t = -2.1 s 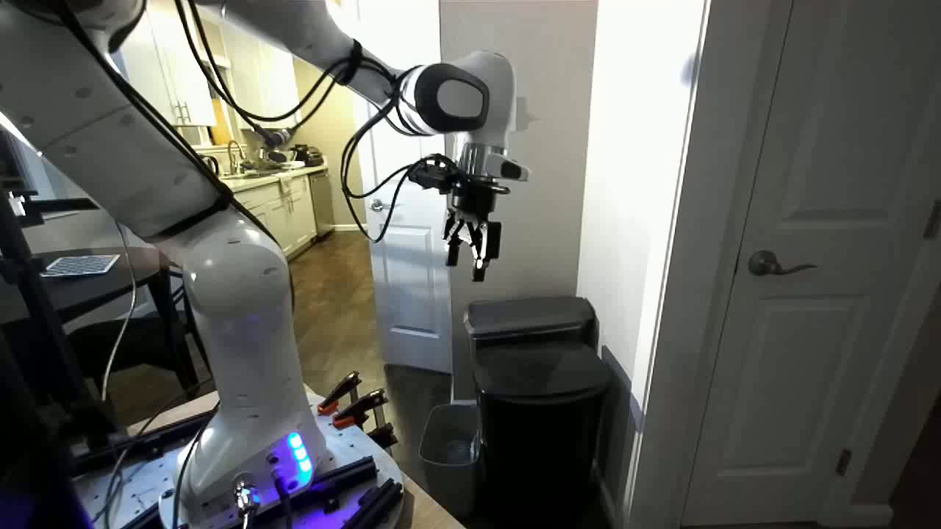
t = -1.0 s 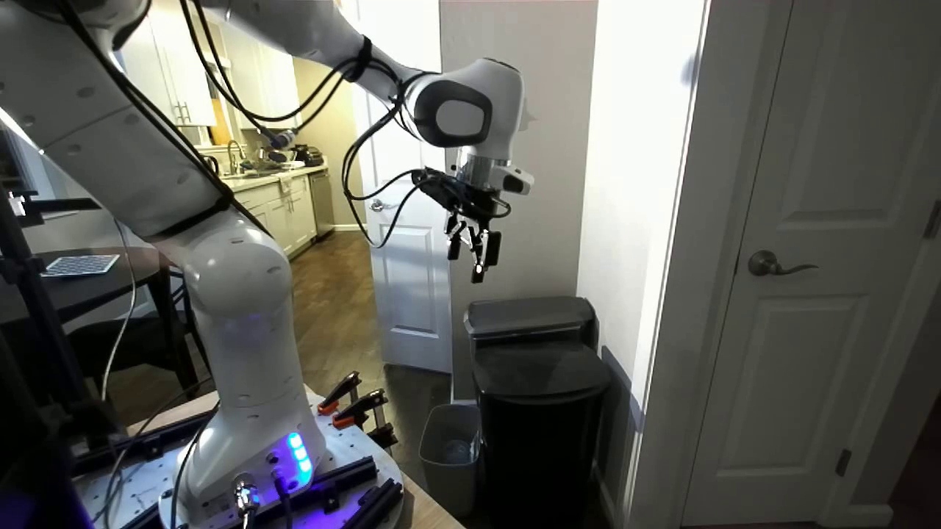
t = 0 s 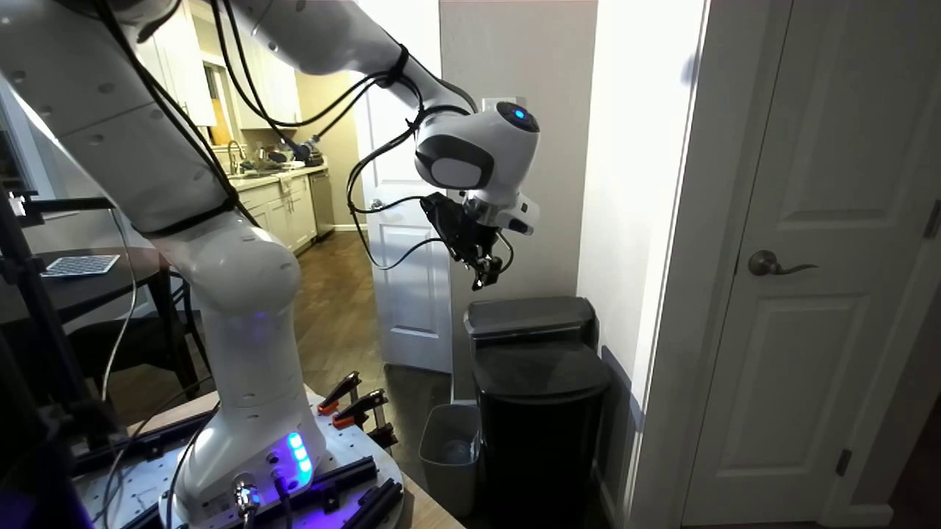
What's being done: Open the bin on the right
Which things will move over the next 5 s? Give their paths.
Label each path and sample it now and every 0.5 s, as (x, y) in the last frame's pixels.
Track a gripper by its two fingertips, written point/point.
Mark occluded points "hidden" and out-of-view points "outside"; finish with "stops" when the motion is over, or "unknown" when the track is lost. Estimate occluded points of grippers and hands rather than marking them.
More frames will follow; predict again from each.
gripper: (475, 289)/(456, 259) (479, 286)/(461, 256) (528, 279)/(515, 246) (554, 295)/(547, 261) (565, 310)/(563, 277) (570, 318)/(569, 284) (571, 318)/(569, 284) (567, 348)/(566, 315) (570, 375)/(571, 342) (580, 390)/(582, 358) (587, 399)/(590, 367)

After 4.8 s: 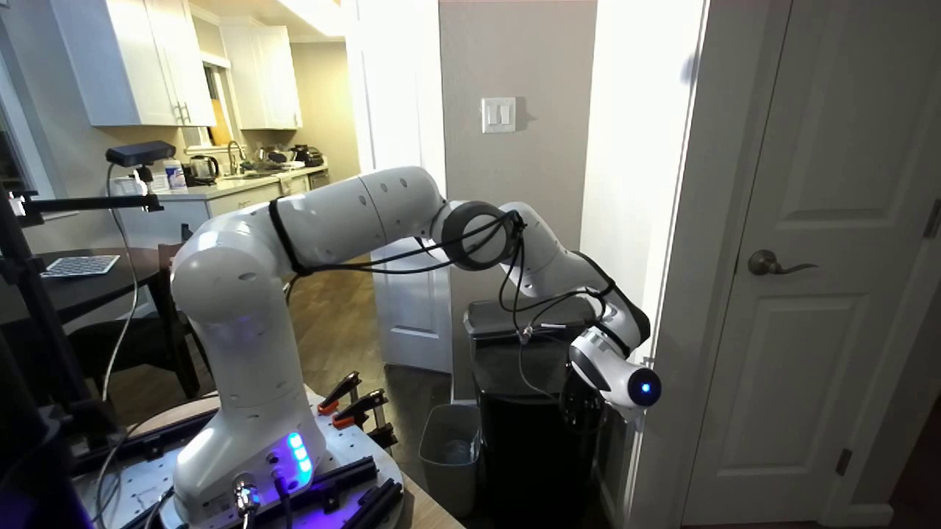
gripper: (585, 397)/(588, 364) (588, 405)/(590, 373) (583, 412)/(583, 380) (573, 405)/(574, 374) (573, 387)/(573, 355) (566, 367)/(566, 336) (557, 359)/(554, 329) (573, 379)/(570, 347) (569, 394)/(569, 362) (559, 398)/(560, 366) (560, 413)/(560, 382)

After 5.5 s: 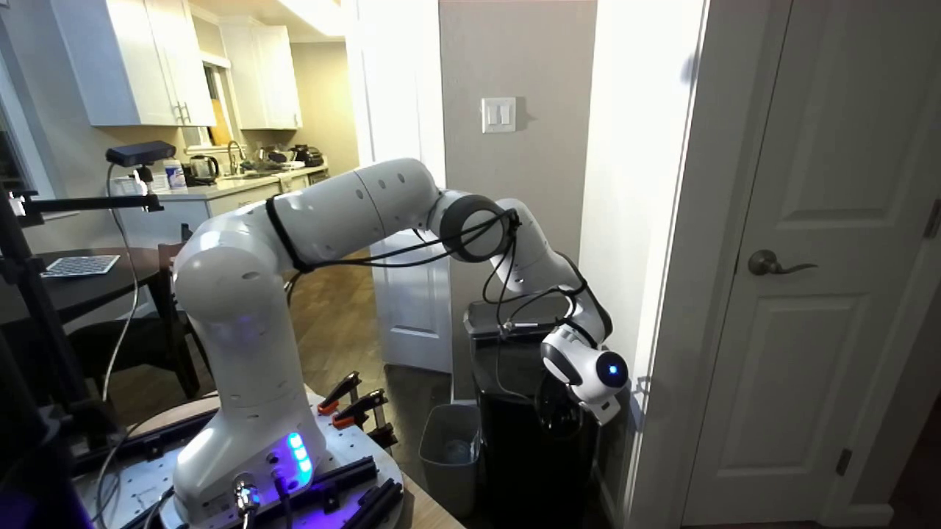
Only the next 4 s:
black bin lid: (541, 369) (541, 366) (541, 357) (541, 349) (541, 342) (540, 334) (537, 323) (533, 311) (531, 305)
gripper: (562, 416)/(563, 384) (572, 396)/(572, 365) (578, 370)/(576, 339) (566, 354)/(561, 324) (564, 340)/(557, 311) (564, 330)/(554, 302) (555, 306)/(542, 282) (534, 277)/(520, 255) (513, 274)/(500, 254)

